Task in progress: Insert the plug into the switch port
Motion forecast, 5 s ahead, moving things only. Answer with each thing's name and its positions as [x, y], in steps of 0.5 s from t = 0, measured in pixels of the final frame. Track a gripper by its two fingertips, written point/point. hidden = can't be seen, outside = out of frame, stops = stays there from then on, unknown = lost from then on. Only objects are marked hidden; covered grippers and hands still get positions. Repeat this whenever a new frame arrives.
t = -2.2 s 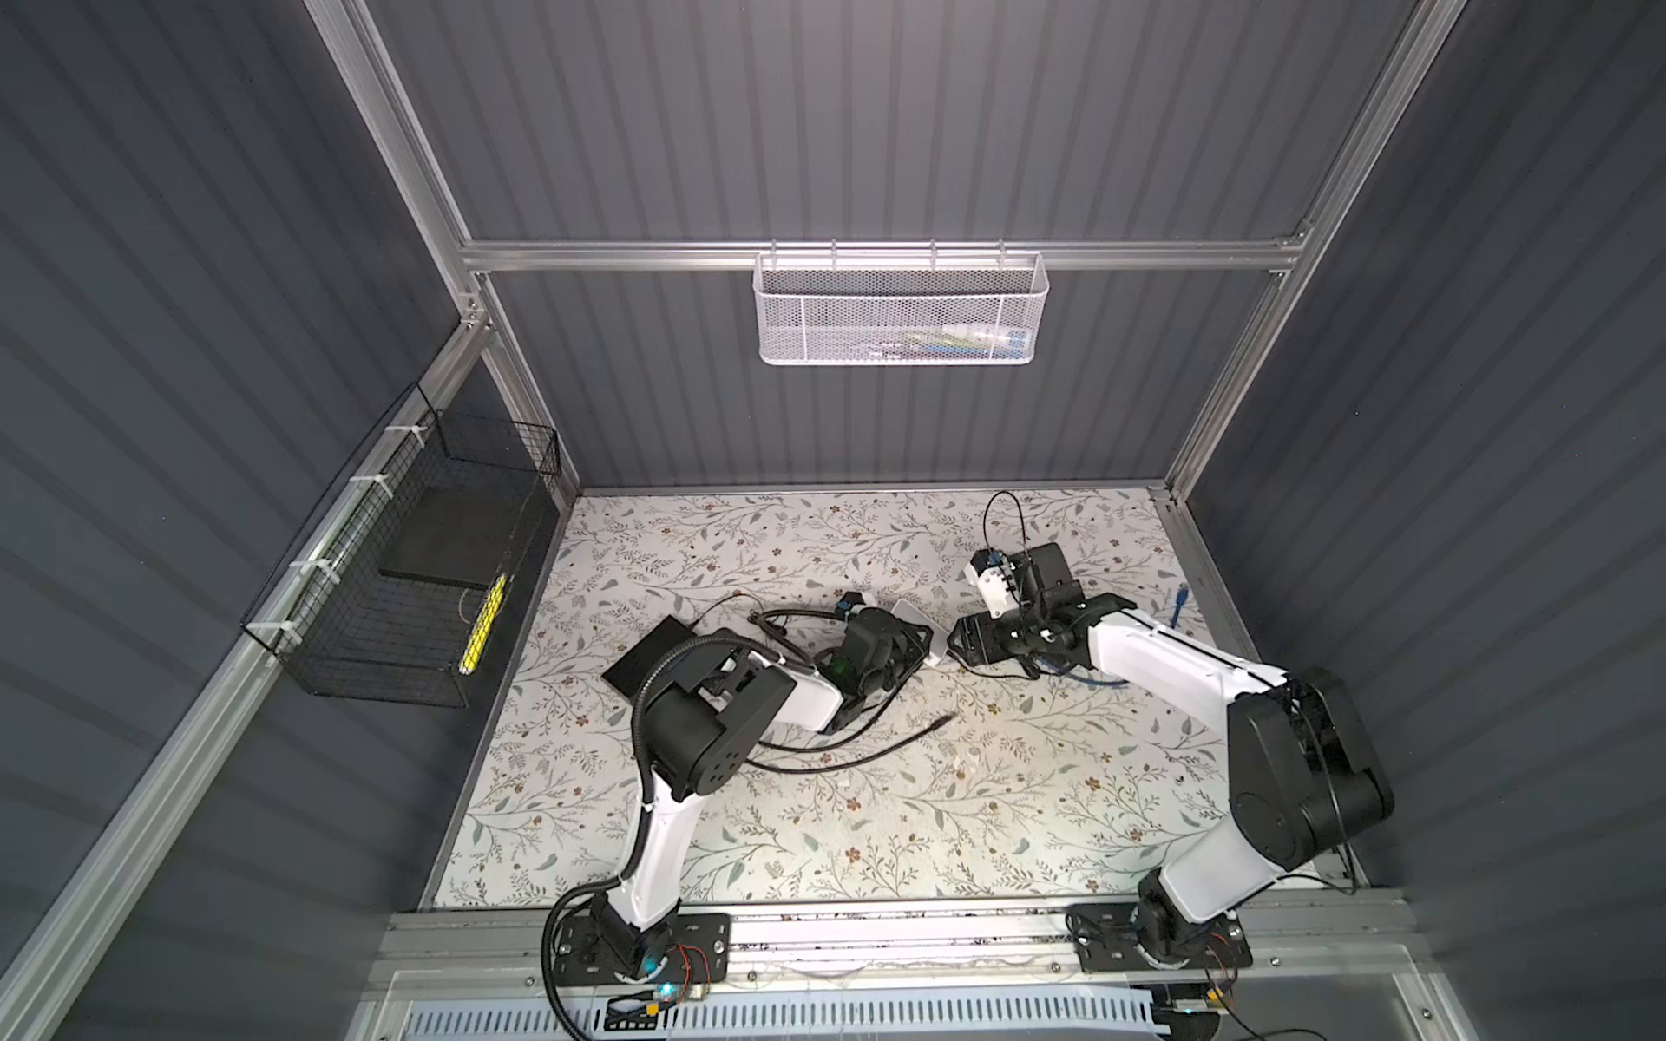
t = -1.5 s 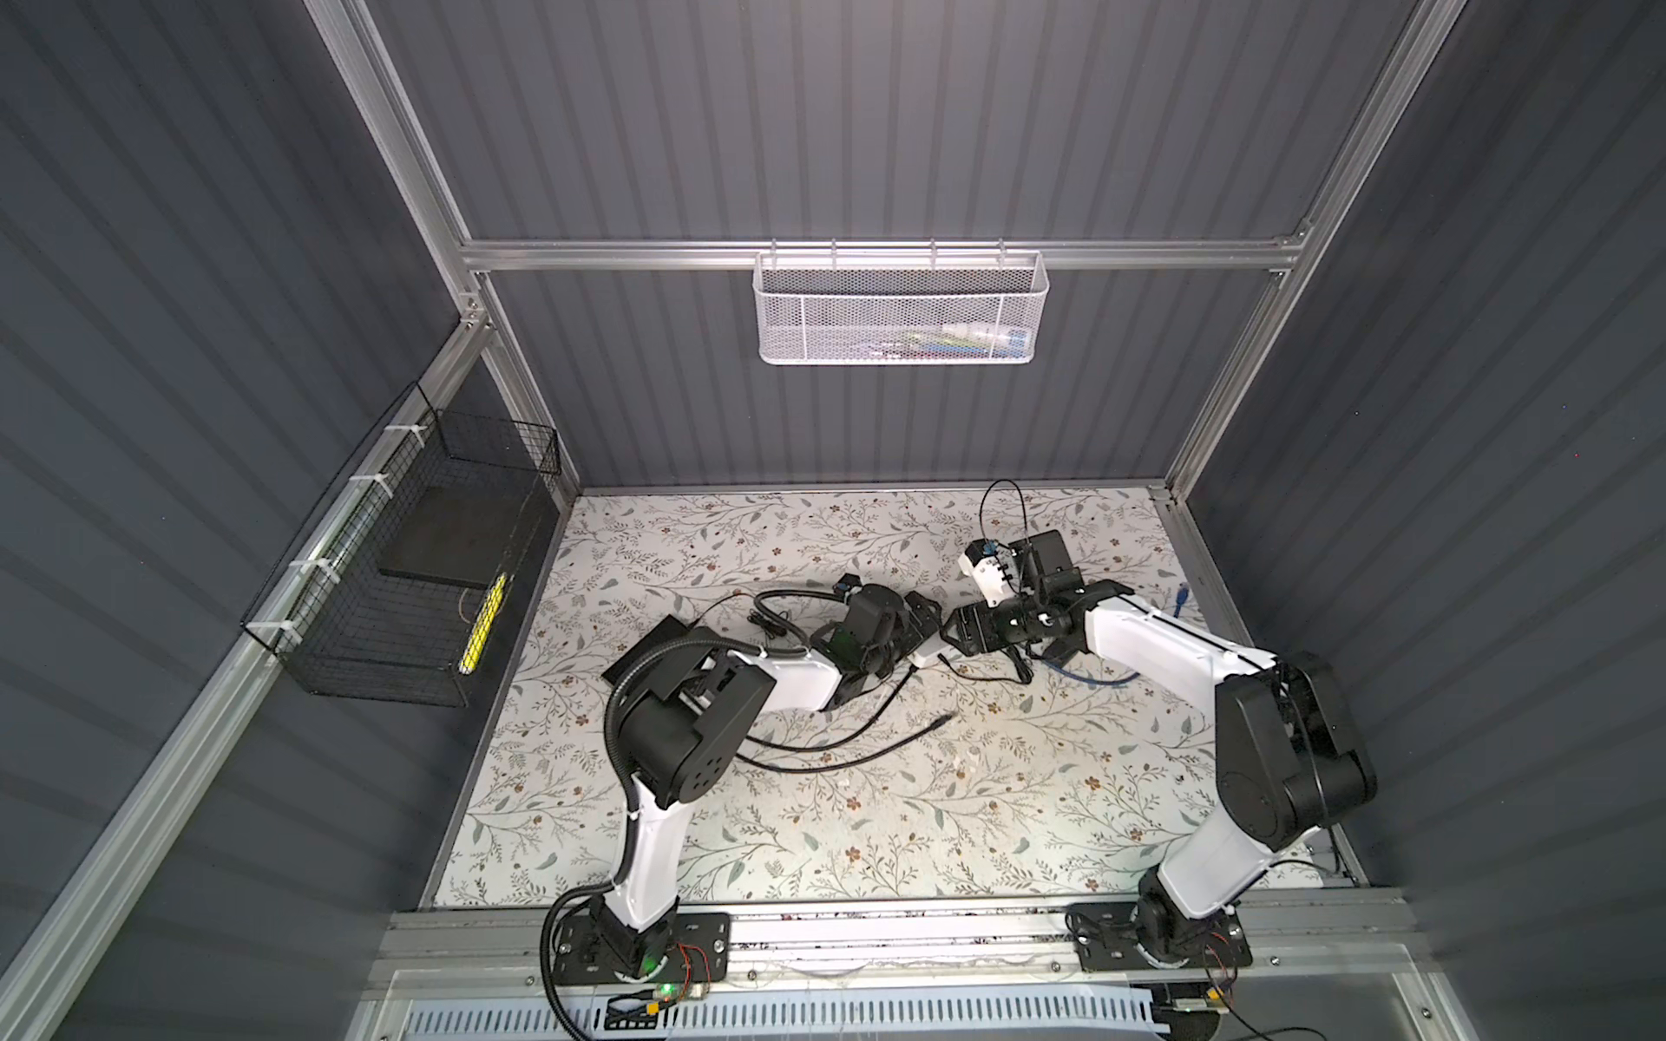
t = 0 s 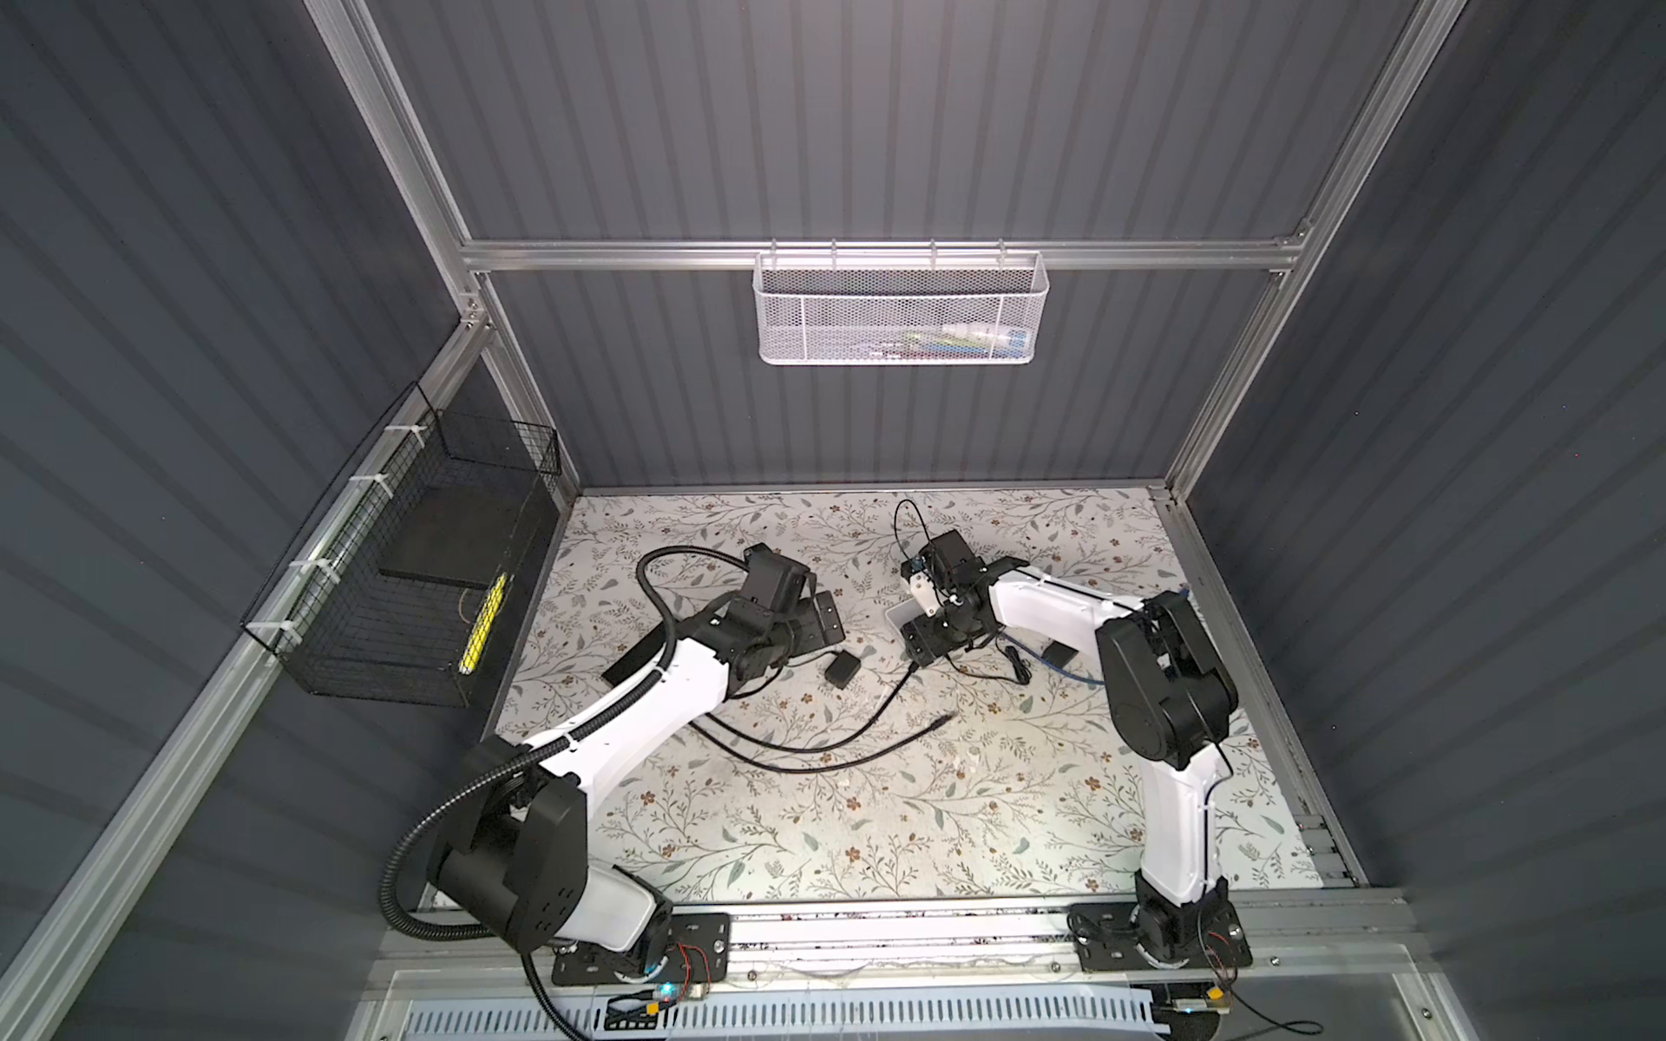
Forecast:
white network switch: [914, 622] [911, 617] [911, 606] [898, 627] [881, 644] [873, 652] [863, 656] [859, 658] [859, 658] [856, 654] [851, 646]
robot's left gripper: [774, 636]/[835, 616] [783, 630]/[844, 614] [821, 627]/[873, 617] [848, 632]/[895, 620] [862, 632]/[900, 621] [865, 642]/[895, 633] [873, 641]/[895, 636] [870, 644]/[891, 640] [870, 644]/[885, 642] [869, 643]/[878, 642] [854, 638]/[864, 635]
robot's right gripper: [909, 655]/[948, 634] [913, 654]/[945, 631] [920, 644]/[946, 608] [901, 655]/[922, 615] [886, 670]/[902, 624] [883, 671]/[897, 622] [875, 675]/[887, 623] [872, 674]/[882, 622] [871, 671]/[881, 619] [867, 672]/[878, 621] [944, 666]/[984, 632]

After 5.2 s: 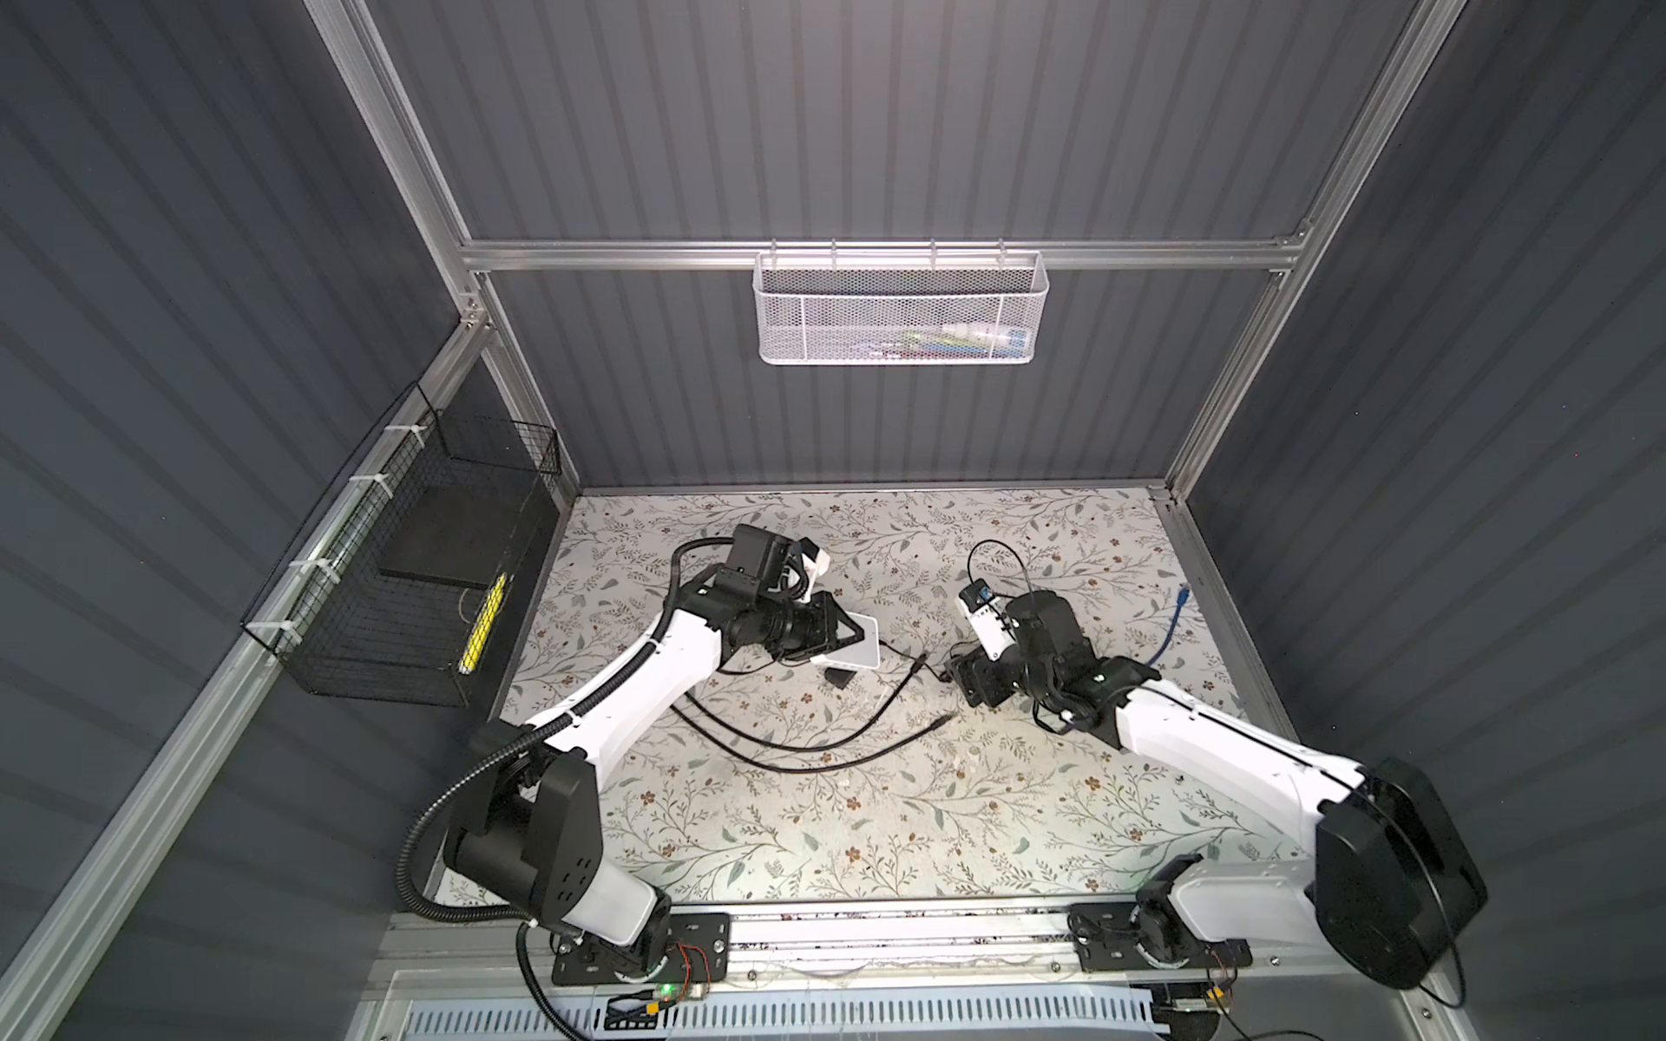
white network switch: [849, 643] [845, 580] [856, 543] [854, 547] [854, 547] [854, 547] [854, 547] [843, 573] [865, 569] [888, 565] [889, 561]
blue ethernet cable: [1125, 677] [1125, 677] [1125, 677] [1125, 677] [1124, 677] [1122, 682] [1112, 690] [1093, 703] [1046, 726] [1000, 750] [990, 742]
robot's left gripper: [848, 637]/[859, 633] [838, 567]/[848, 560] [855, 541]/[863, 532] [850, 539]/[858, 531] [850, 542]/[858, 534] [850, 543]/[858, 535] [852, 544]/[860, 536] [845, 569]/[853, 560] [873, 561]/[880, 551] [881, 563]/[888, 554] [889, 561]/[895, 551]
robot's right gripper: [949, 666]/[992, 637] [981, 655]/[1024, 637] [990, 656]/[1029, 639] [979, 635]/[1013, 619] [982, 642]/[1008, 629] [982, 638]/[1001, 628] [988, 637]/[996, 633] [982, 623]/[988, 620] [925, 672]/[930, 668] [911, 657]/[916, 653] [902, 642]/[907, 638]

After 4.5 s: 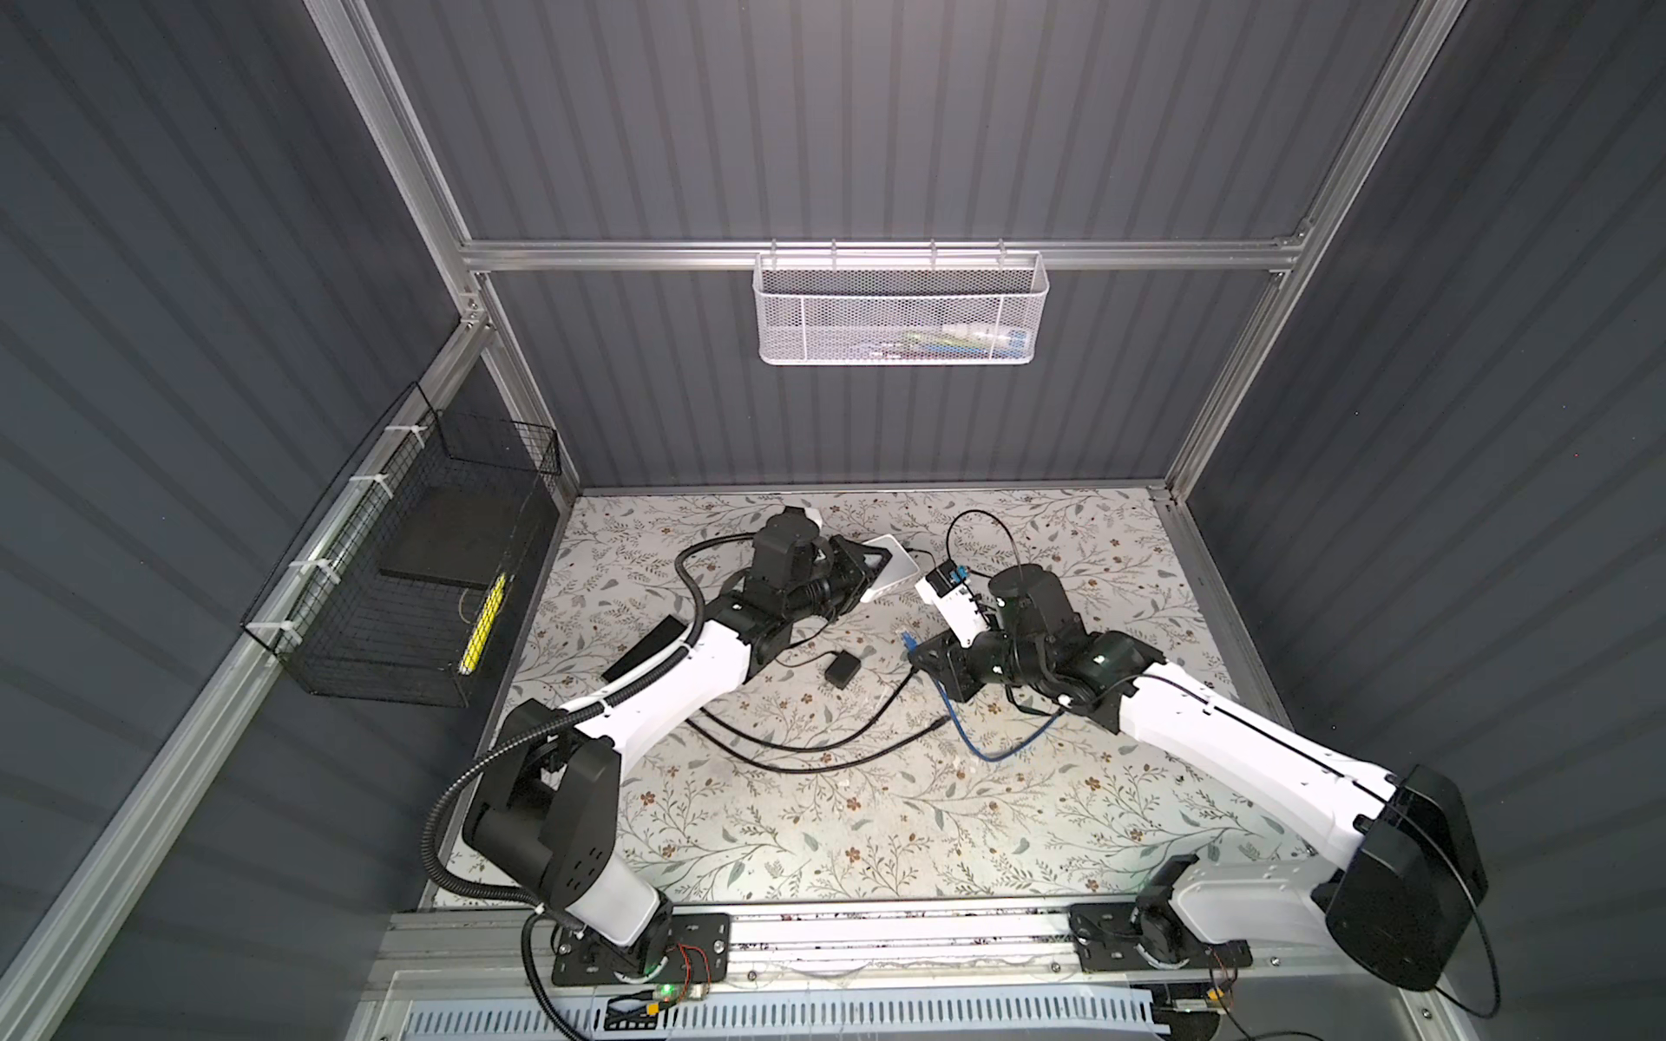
blue ethernet cable: [1000, 750] [990, 742] [986, 735] [981, 731] [981, 731] [979, 732] [979, 734] [978, 733] [976, 730] stops
robot's left gripper: [881, 563]/[888, 554] [889, 561]/[895, 551] [890, 559]/[897, 550] [903, 556]/[909, 548] stops
robot's right gripper: [911, 657]/[916, 653] [902, 642]/[907, 638] [899, 634]/[904, 630] [900, 625]/[905, 622] [903, 624]/[908, 621] [904, 624]/[909, 622] [903, 623]/[908, 621] [905, 620]/[909, 617] [903, 617]/[908, 614] stops

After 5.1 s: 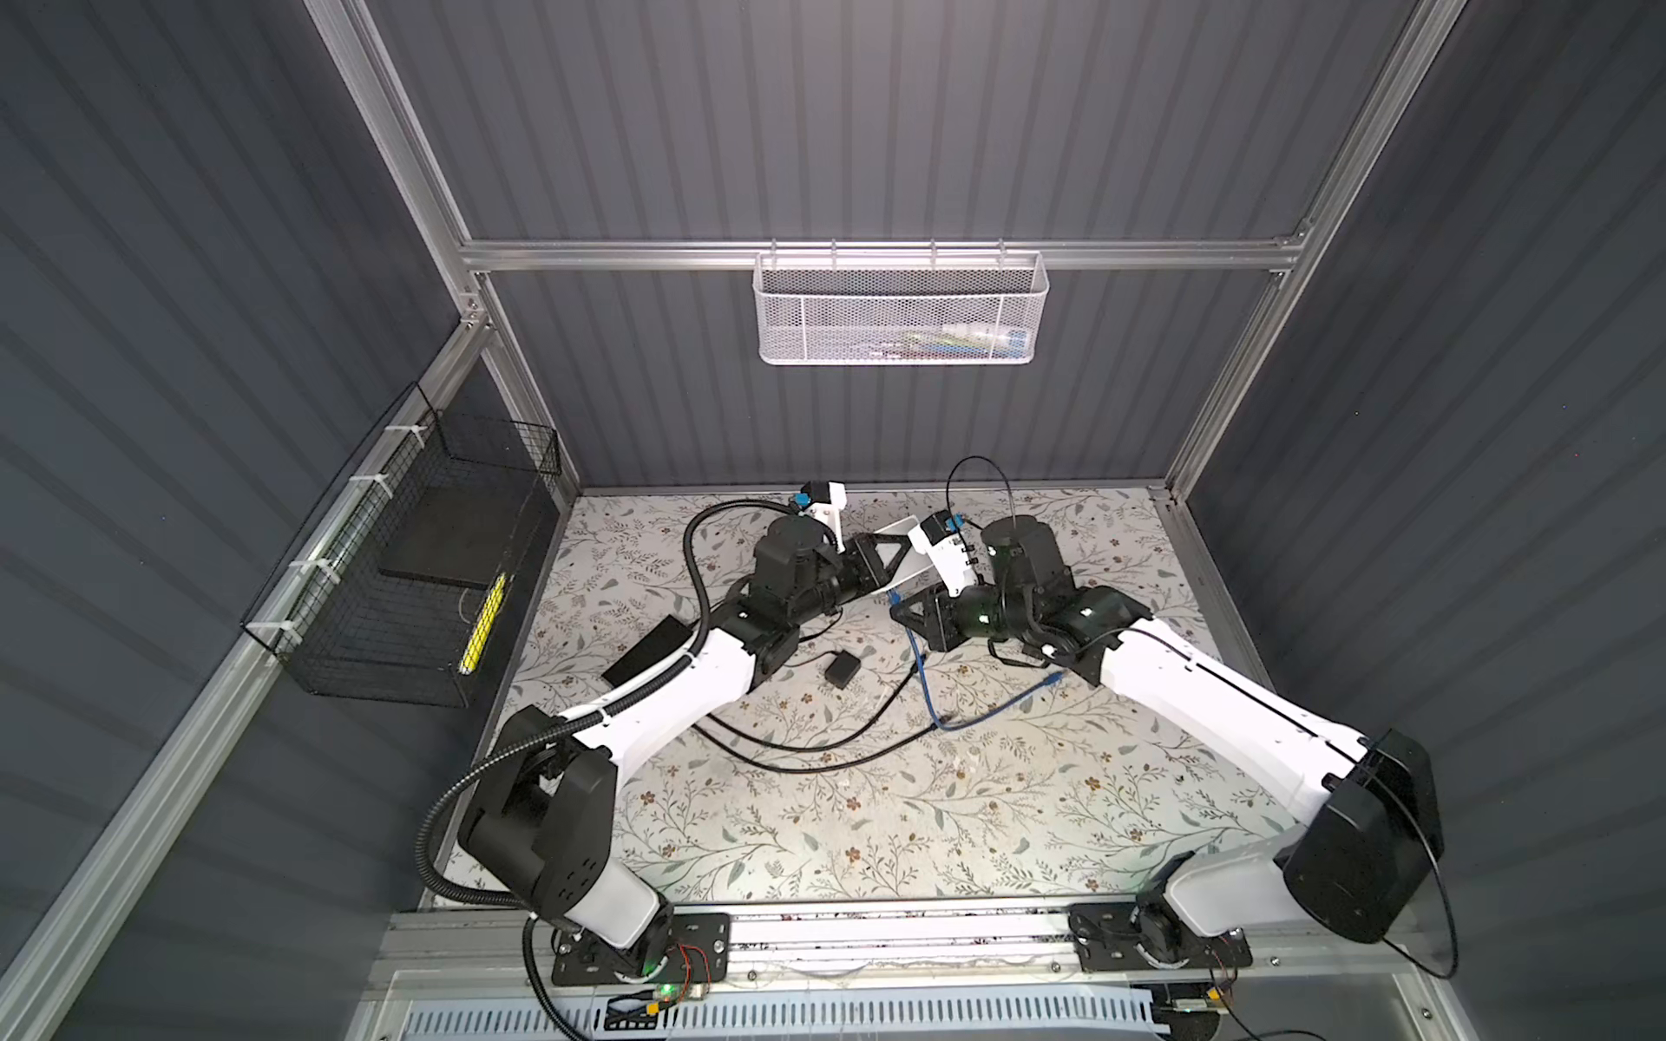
white network switch: [898, 549] [899, 547] [901, 546] [899, 554] [894, 565] [889, 576] [888, 578] stops
robot's right gripper: [894, 608]/[899, 606] [896, 604]/[901, 601] [897, 606]/[903, 604] [896, 612]/[900, 609] [896, 612]/[905, 607] [910, 620]/[925, 612] [888, 651]/[907, 641] [876, 631]/[895, 621] [875, 631]/[892, 622] [877, 631]/[889, 626] [873, 626]/[878, 623]

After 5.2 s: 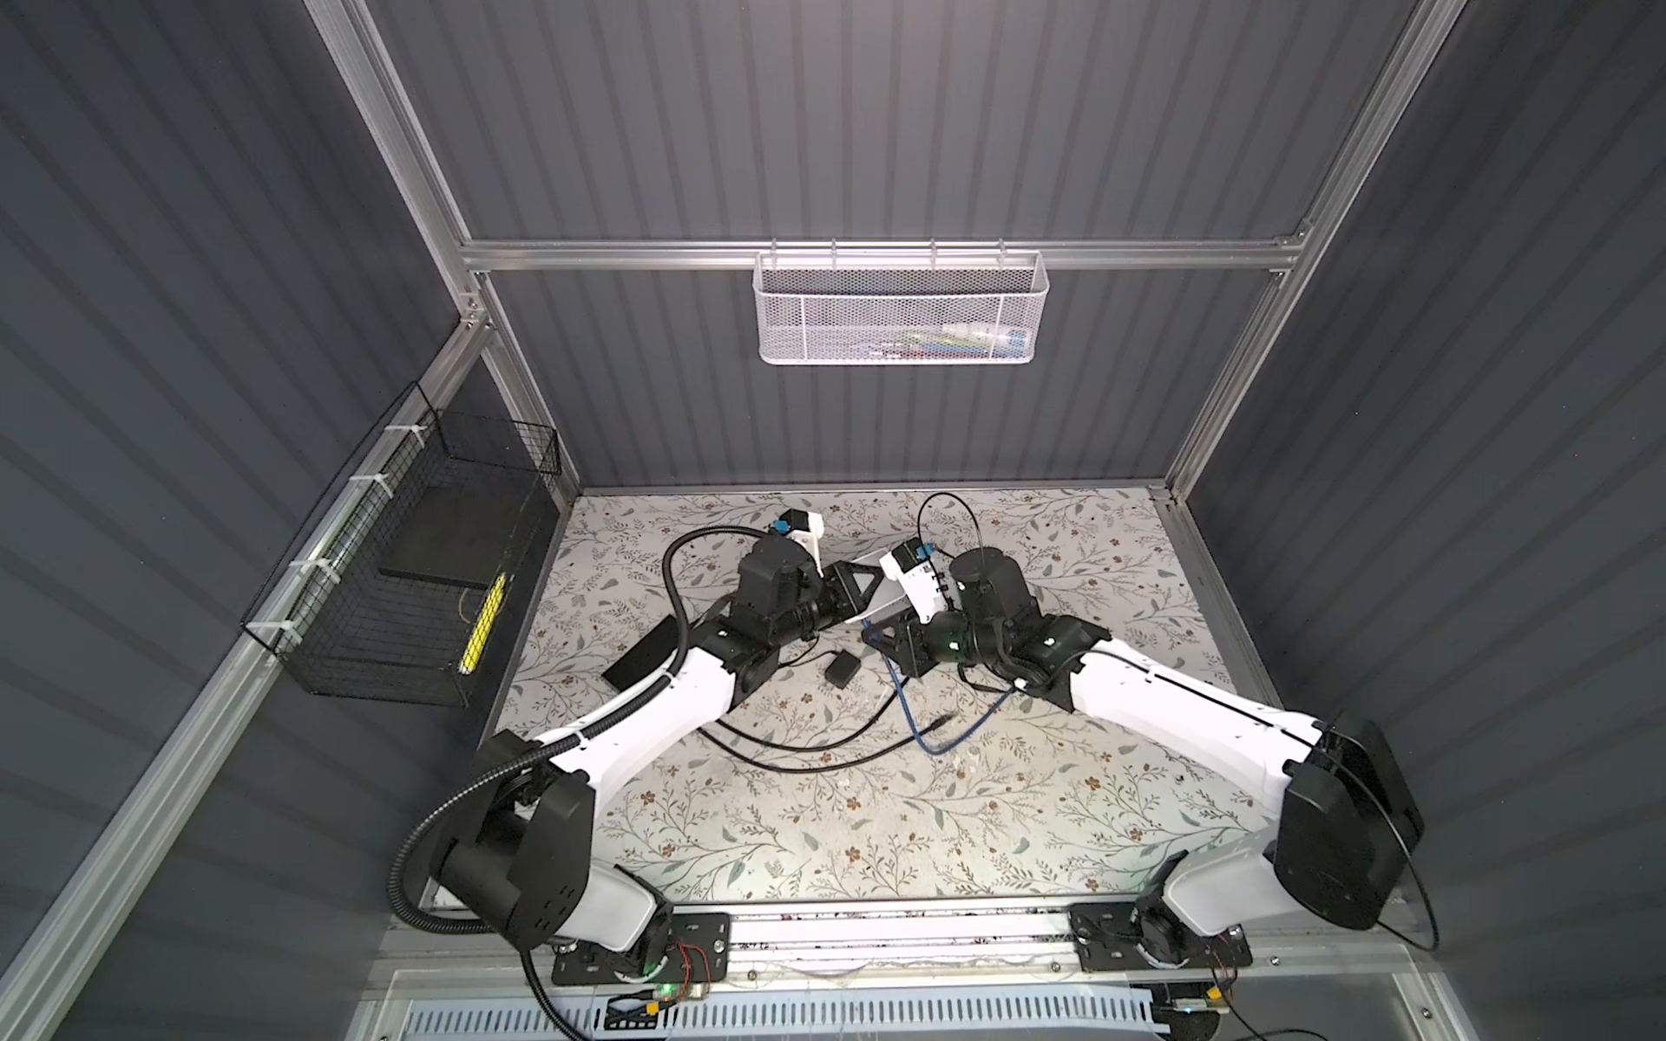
white network switch: [875, 586] [867, 574] [867, 572] [870, 577] [874, 576] [885, 563] [900, 591] [909, 599] stops
blue ethernet cable: [945, 744] [941, 737] [940, 730] [940, 729] [940, 727] [942, 720] [955, 750] [963, 755] [969, 756] stops
robot's left gripper: [873, 581]/[883, 576] [866, 575]/[875, 569] [863, 566]/[873, 561] [878, 574]/[889, 571] [884, 570]/[893, 567] [882, 555]/[892, 551] [904, 599]/[914, 594] [913, 594]/[923, 589] stops
robot's right gripper: [866, 633]/[872, 629] [863, 624]/[869, 620] [859, 613]/[865, 609] [868, 621]/[874, 617] [872, 616]/[878, 613] [873, 605]/[879, 601] [921, 600]/[945, 588] [1008, 657]/[1038, 664] [1017, 710]/[1047, 725] [1025, 727]/[1057, 746] [1018, 696]/[1046, 718]

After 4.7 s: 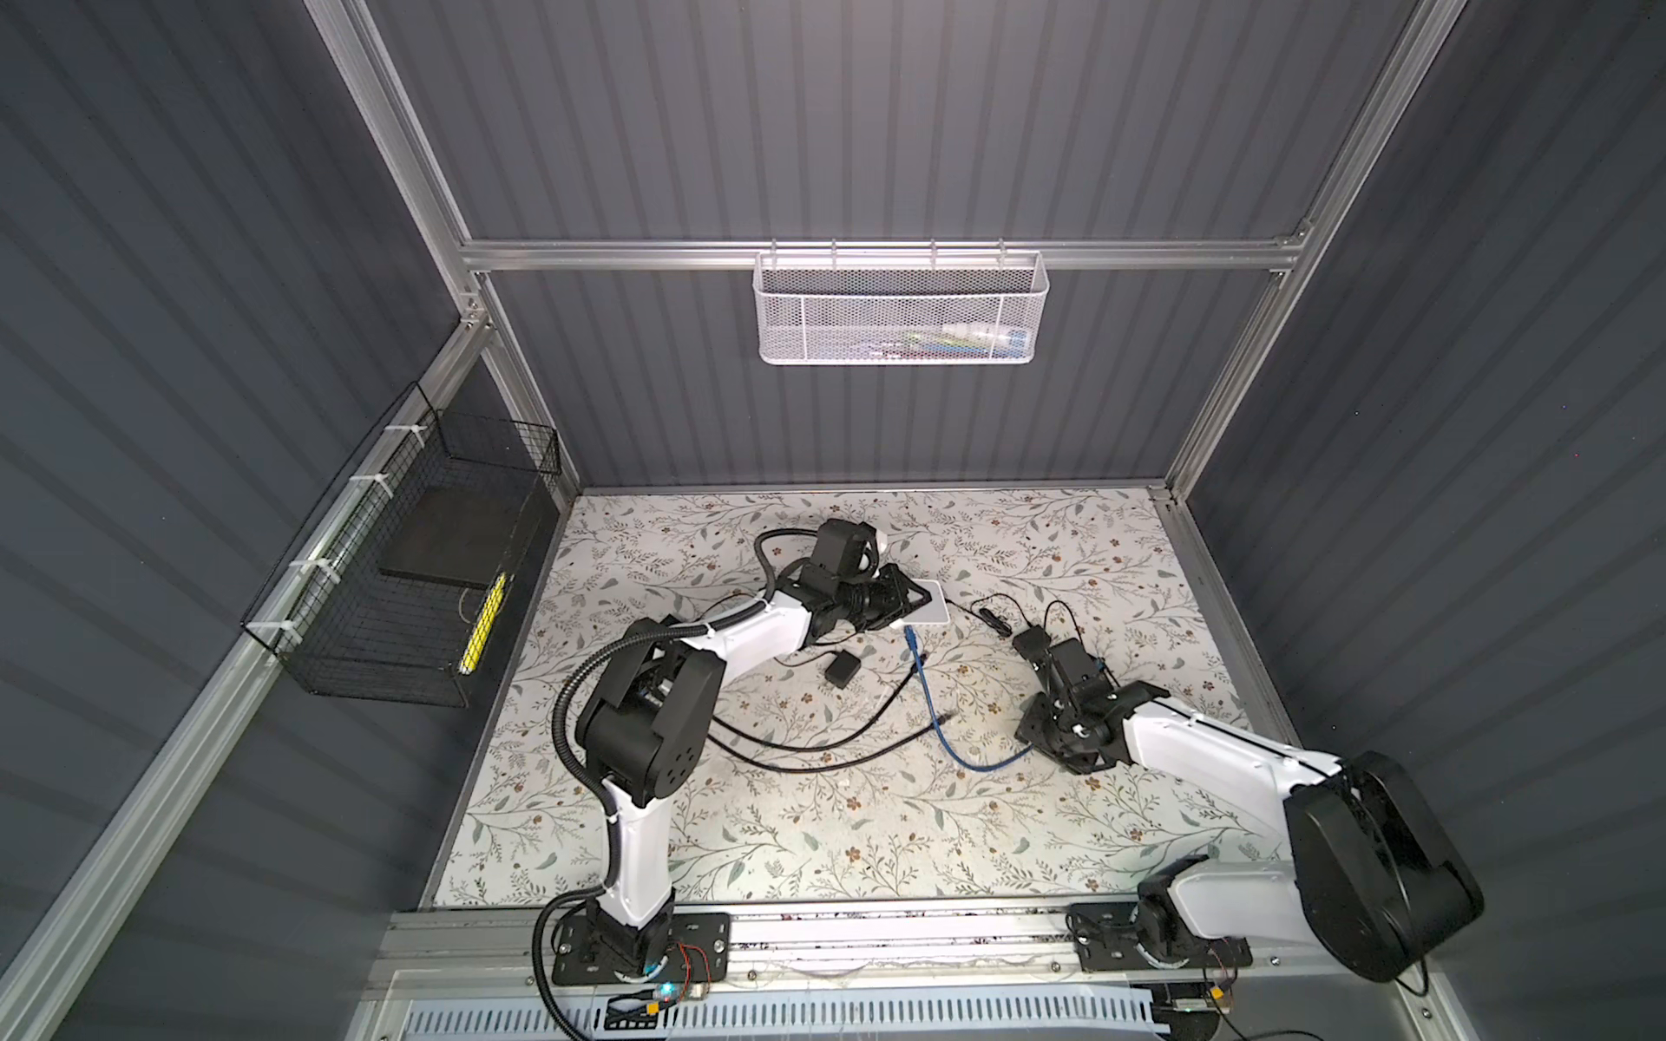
white network switch: [916, 604] [918, 602] [925, 586] stops
blue ethernet cable: [974, 760] [982, 741] [1005, 716] [1031, 693] stops
black power adapter with cord: [1026, 638] [1026, 636] [1026, 619] [1026, 601] stops
robot's left gripper: [920, 602]/[930, 597] [924, 600]/[933, 595] [940, 585]/[948, 580] [944, 563]/[952, 558] [934, 572]/[947, 562] [906, 570]/[943, 544] [851, 594]/[898, 569] [728, 569]/[794, 557] [663, 618]/[730, 619] [663, 642]/[726, 647] [654, 641]/[718, 641]
robot's right gripper: [1024, 730]/[1056, 749] [1021, 672]/[1048, 694] [1031, 594]/[1052, 616] [1055, 569]/[1078, 590] [1052, 576]/[1076, 596] [1052, 600]/[1081, 623] [1060, 605]/[1099, 632] [1085, 602]/[1145, 627] [1098, 615]/[1165, 633] [1091, 623]/[1158, 635] [1081, 625]/[1147, 632]

